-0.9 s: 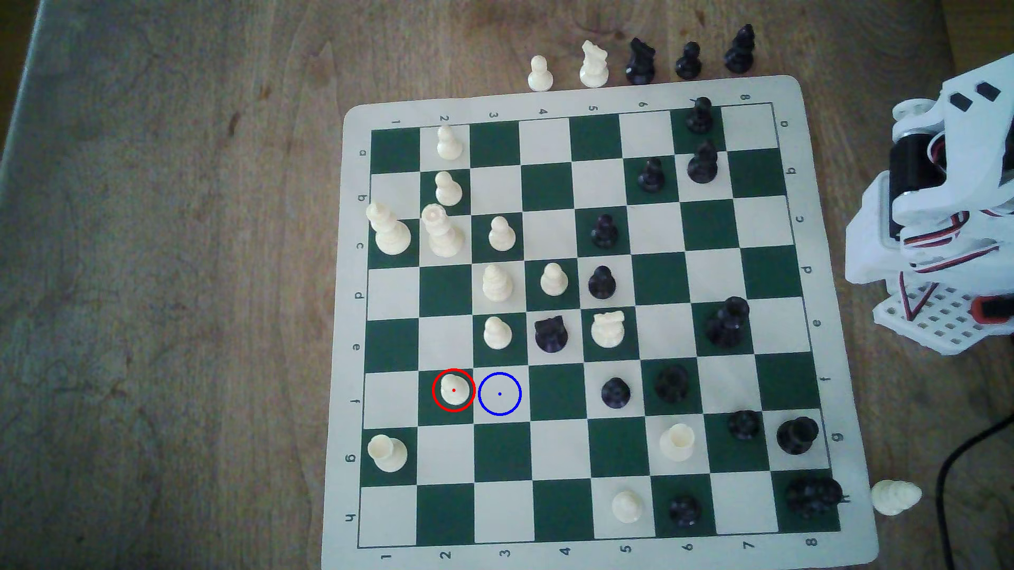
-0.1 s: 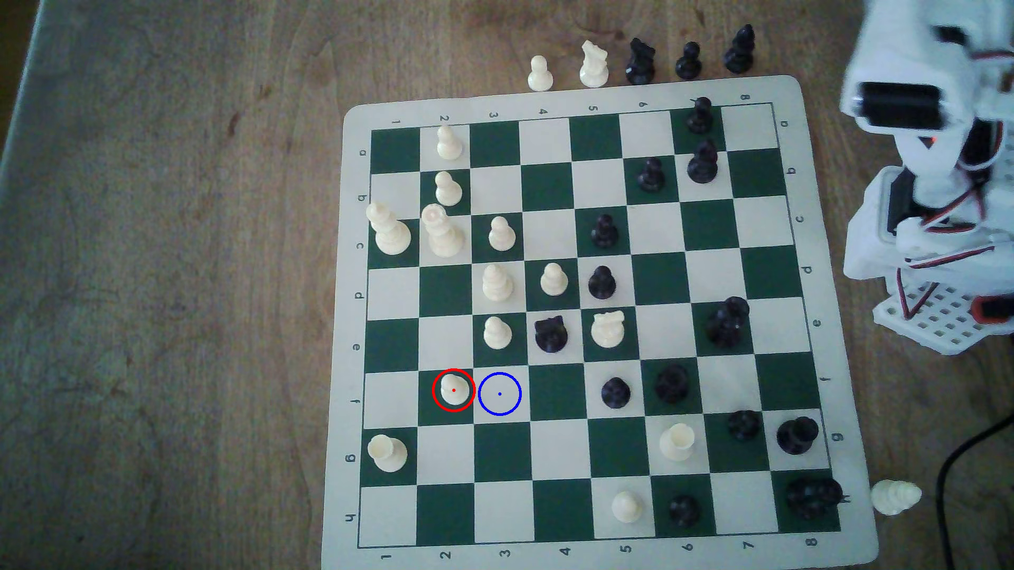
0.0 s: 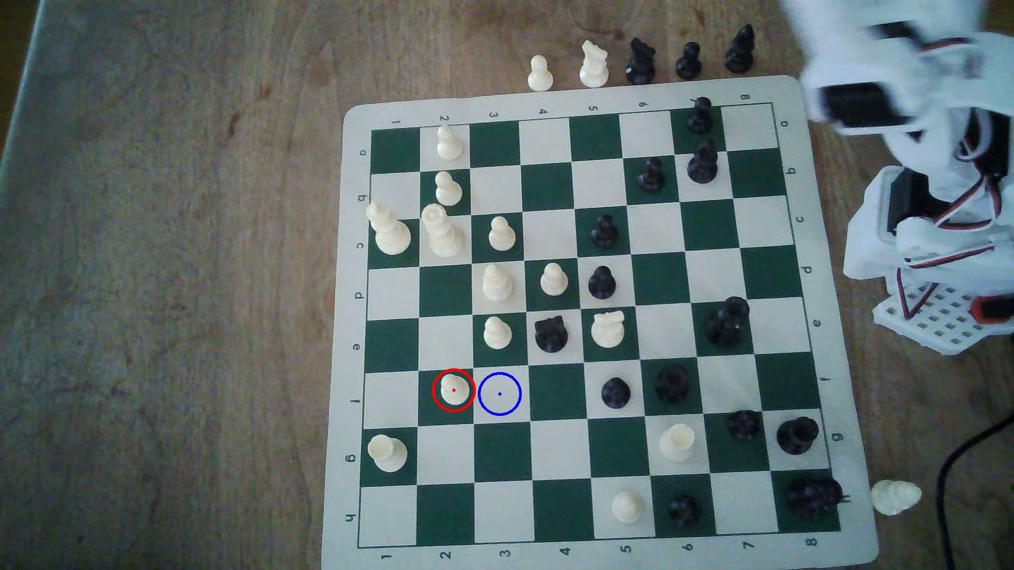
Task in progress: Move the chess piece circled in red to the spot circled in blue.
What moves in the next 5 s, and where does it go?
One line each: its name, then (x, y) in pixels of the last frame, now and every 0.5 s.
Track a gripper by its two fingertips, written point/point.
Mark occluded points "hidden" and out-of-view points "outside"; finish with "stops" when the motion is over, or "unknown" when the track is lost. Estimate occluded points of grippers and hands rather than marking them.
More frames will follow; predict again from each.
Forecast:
white pawn: (455, 388) (455, 388) (455, 388) (455, 388) (455, 388) (455, 388) (455, 388) (455, 388) (455, 389) (467, 389) (479, 388)
gripper: outside (608, 125)/(608, 125) (551, 299)/(552, 300) (497, 368)/(500, 381) (465, 366)/(470, 392) (445, 377)/(449, 403) (439, 379)/(443, 403) (438, 388)/(442, 411) (446, 386)/(448, 397) (437, 392)/(438, 401) (466, 389)/(468, 398)

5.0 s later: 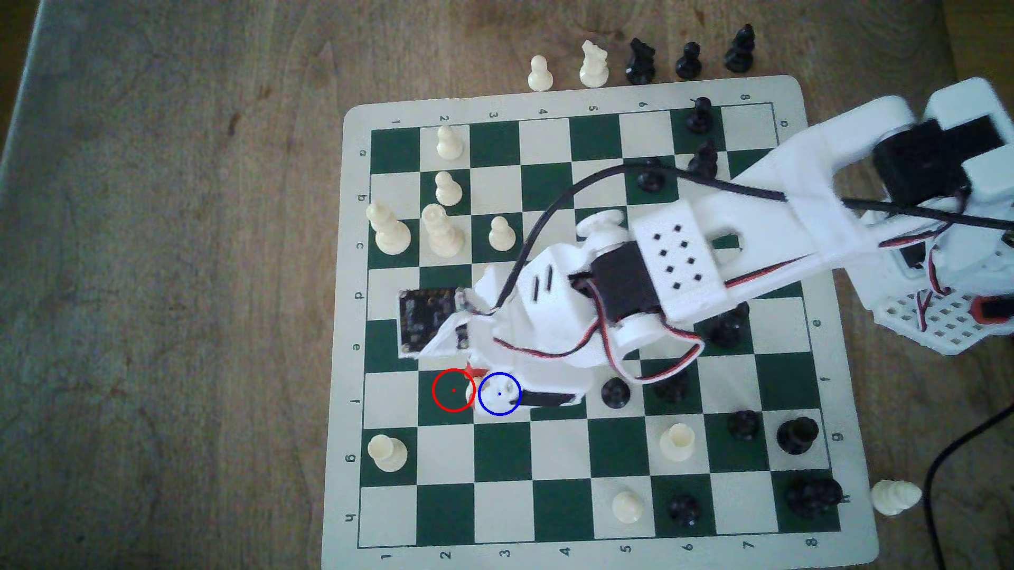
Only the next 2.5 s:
white pawn: (479, 388) (494, 394) stops
gripper: (466, 389)/(468, 398) (480, 396)/(482, 406) (484, 386)/(487, 396) (487, 387)/(489, 396) (485, 388)/(492, 420) (490, 367)/(498, 411)

